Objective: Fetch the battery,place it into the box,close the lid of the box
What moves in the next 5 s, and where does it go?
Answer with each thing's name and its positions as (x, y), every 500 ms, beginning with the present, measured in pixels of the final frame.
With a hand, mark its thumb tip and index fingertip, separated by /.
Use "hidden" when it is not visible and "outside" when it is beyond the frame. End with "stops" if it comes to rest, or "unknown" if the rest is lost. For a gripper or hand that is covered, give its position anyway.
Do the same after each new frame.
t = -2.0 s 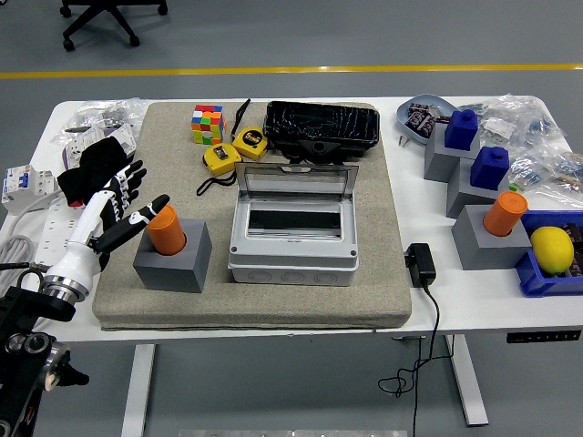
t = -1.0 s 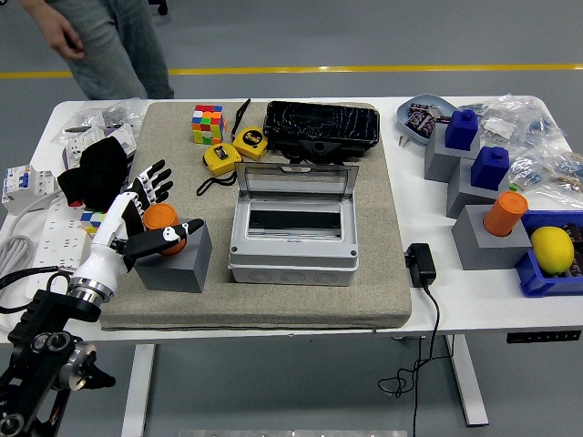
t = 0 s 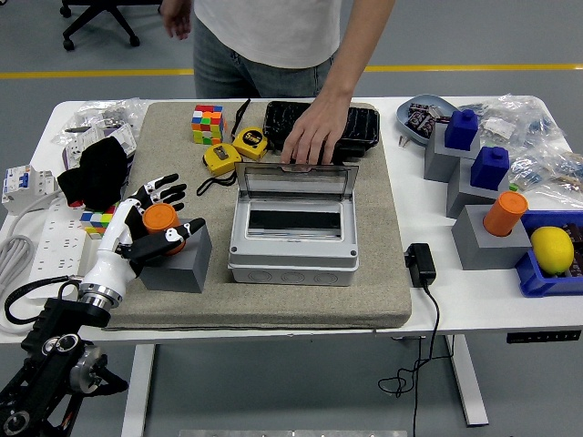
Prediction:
orange cylindrical battery: (165, 229) (164, 230) (161, 233) (152, 231) (149, 219) (157, 199) (217, 212) (264, 228) (277, 221) (288, 218) (295, 222)
black and white robot hand: (203, 221)/(177, 177) (205, 222)/(185, 197) (204, 221)/(182, 216) (197, 215)/(154, 216) (196, 202)/(151, 206) (212, 188)/(163, 193) (273, 210)/(218, 212) (321, 238)/(266, 231) (332, 231)/(278, 224) (343, 227)/(291, 221) (351, 233)/(299, 226)
human hand on the left: (187, 31)/(181, 38) outside (229, 47)/(226, 53) stops
human hand on the right: (291, 155)/(283, 168) (289, 162)/(279, 183) stops

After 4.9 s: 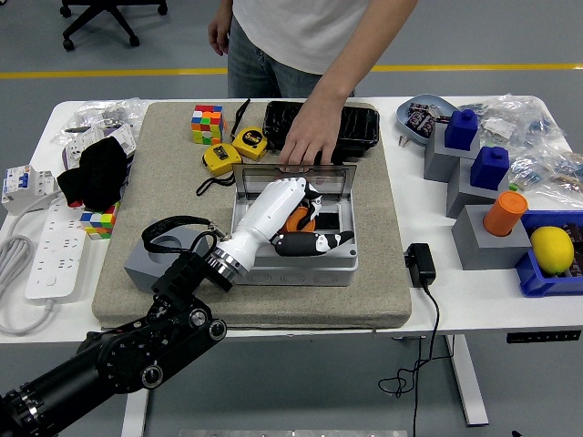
orange cylindrical battery: (296, 223) (293, 220) (280, 222) hidden (264, 226) (264, 226) (269, 226) (283, 225) hidden hidden hidden
black and white robot hand: (352, 234)/(300, 227) (349, 229)/(297, 223) (351, 235)/(321, 216) (360, 240)/(339, 214) (374, 236)/(355, 203) (351, 182)/(330, 146) (332, 179)/(311, 122) (319, 165)/(297, 107) (305, 164)/(281, 113) (308, 176)/(284, 136) (314, 193)/(289, 168)
human hand on the left: (224, 47)/(222, 54) (224, 47)/(222, 54) (224, 47)/(222, 54) (224, 47)/(222, 54) (225, 47)/(222, 54) (230, 44)/(227, 50) (237, 37)/(233, 44) (234, 36)/(230, 43) (232, 42)/(229, 48) (225, 47)/(221, 54) (217, 48)/(210, 54)
human hand on the right: (288, 162)/(278, 185) (288, 162)/(278, 185) (288, 162)/(278, 185) (288, 162)/(278, 185) (291, 161)/(279, 180) (409, 192)/(414, 206) (306, 214)/(308, 240) (272, 216)/(270, 248) (410, 201)/(417, 213) (301, 164)/(291, 180) (295, 167)/(293, 183)

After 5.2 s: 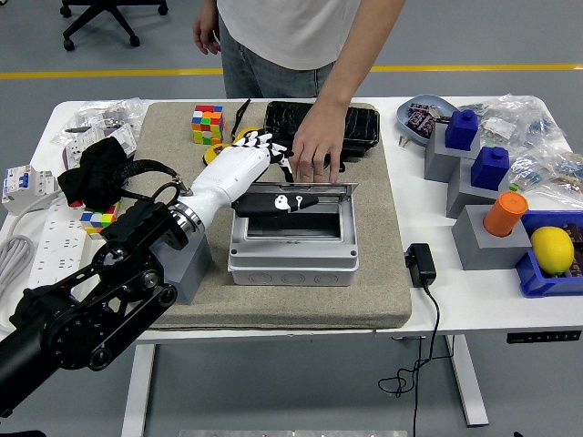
transparent box lid: (294, 191) (294, 206) (294, 217) stops
black and white robot hand: (317, 199)/(291, 180) (327, 229)/(298, 214) (323, 230)/(308, 200) (276, 161)/(257, 122) (119, 89)/(117, 62) (17, 107)/(54, 105) (49, 131)/(90, 138) (52, 136)/(93, 144) (43, 138)/(86, 143) stops
human hand on the left: (213, 48)/(206, 54) (209, 50)/(202, 56) (200, 44)/(198, 50) outside outside outside outside outside outside outside outside
human hand on the right: (292, 168)/(294, 184) (291, 170)/(293, 185) (270, 155)/(274, 168) (189, 96)/(202, 102) outside outside outside outside outside outside outside

